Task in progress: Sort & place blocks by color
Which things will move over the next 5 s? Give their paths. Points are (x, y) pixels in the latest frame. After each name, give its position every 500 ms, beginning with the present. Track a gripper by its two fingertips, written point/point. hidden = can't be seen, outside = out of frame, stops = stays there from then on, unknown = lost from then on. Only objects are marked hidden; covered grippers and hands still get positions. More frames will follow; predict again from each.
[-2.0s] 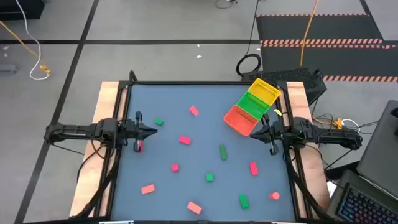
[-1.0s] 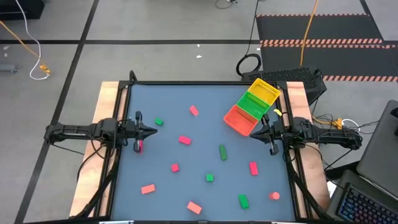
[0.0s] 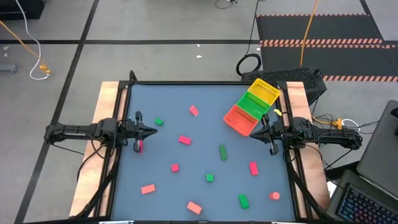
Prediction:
robot's right gripper: (251, 137)/(251, 137) (251, 137)/(251, 137) (251, 137)/(251, 137) (251, 137)/(251, 137) (251, 137)/(251, 137) (251, 136)/(251, 136) (249, 129)/(249, 128) (237, 125)/(239, 116) (240, 138)/(244, 128) (252, 163)/(261, 156) (250, 169)/(259, 164)

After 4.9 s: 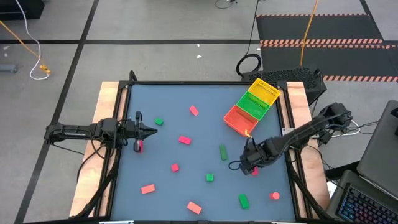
red rectangular block: (253, 168) (253, 168) (257, 168) (251, 152) (246, 136) hidden hidden hidden hidden hidden hidden
robot's right gripper: (248, 169)/(258, 164) (249, 168)/(257, 164) (252, 167)/(259, 164) (254, 167)/(258, 165) (241, 138)/(244, 135) (245, 105)/(249, 102) (260, 89)/(264, 86) stops

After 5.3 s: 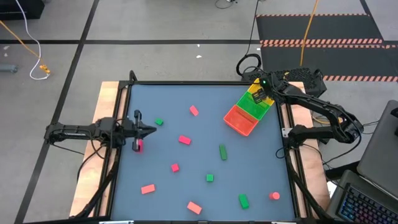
red rectangular block: (185, 140) (185, 140) (185, 140) (185, 140) (185, 140) (186, 140) (187, 141) (188, 142) (189, 143) (190, 144) (193, 144)
robot's left gripper: (156, 129)/(156, 130) (149, 116)/(149, 117) (164, 105)/(165, 108) (183, 104)/(184, 110) (183, 118)/(183, 123) (183, 135)/(182, 141) (185, 138)/(183, 144) (187, 139)/(186, 144) (181, 139)/(181, 142) (186, 137)/(185, 147) (190, 142)/(189, 146)
robot's right gripper: (261, 90)/(269, 86) (245, 95)/(252, 91) (221, 107)/(225, 99) (220, 125)/(223, 117) (225, 142)/(226, 132) (223, 144)/(224, 135) stops

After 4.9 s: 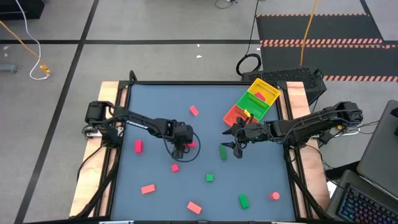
red rectangular block: (190, 144) (203, 142) (213, 138) (216, 137) (218, 139) (218, 134) (237, 103) hidden hidden hidden (257, 93)
robot's left gripper: (186, 141)/(186, 146) (201, 140)/(201, 145) (210, 137)/(210, 142) (212, 136)/(213, 142) (214, 138)/(214, 144) (211, 131)/(212, 146) (195, 120)/(198, 133) (193, 121)/(196, 132) stops
robot's right gripper: (221, 144)/(222, 134) (219, 141)/(221, 131) (213, 139)/(214, 129) (213, 142)/(214, 131) (215, 141)/(215, 131) (215, 135)/(216, 129) (239, 93)/(243, 90) (262, 85)/(267, 83) (258, 87)/(269, 83) (235, 95)/(241, 87) (227, 139)/(227, 128)

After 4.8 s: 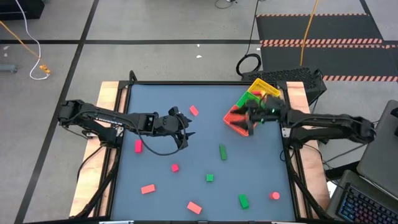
long green block: (223, 152) (223, 152) hidden hidden hidden (229, 129) hidden hidden hidden hidden (256, 108)
robot's left gripper: (192, 121)/(195, 132) (194, 115)/(197, 126) stops
robot's right gripper: (230, 123)/(230, 113) (221, 147)/(223, 135) (218, 151)/(224, 142) (219, 155)/(226, 146) (222, 153)/(224, 150) (223, 141)/(225, 138) (242, 109)/(245, 106) (253, 105)/(256, 102) (251, 106)/(258, 100) (228, 113)/(233, 106) (216, 154)/(217, 143)

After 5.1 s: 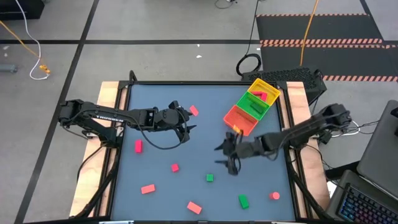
robot's left gripper: (192, 114)/(196, 125) (192, 116)/(196, 127) (192, 123)/(195, 134) stops
robot's right gripper: (214, 161)/(214, 150) (211, 180)/(210, 169) (209, 184)/(209, 171) (209, 182)/(208, 170) (209, 178)/(209, 168) (209, 177)/(209, 173) (207, 183)/(207, 177) (210, 190)/(209, 174) (206, 193)/(204, 179) (206, 188)/(205, 179) (208, 170)/(208, 164)

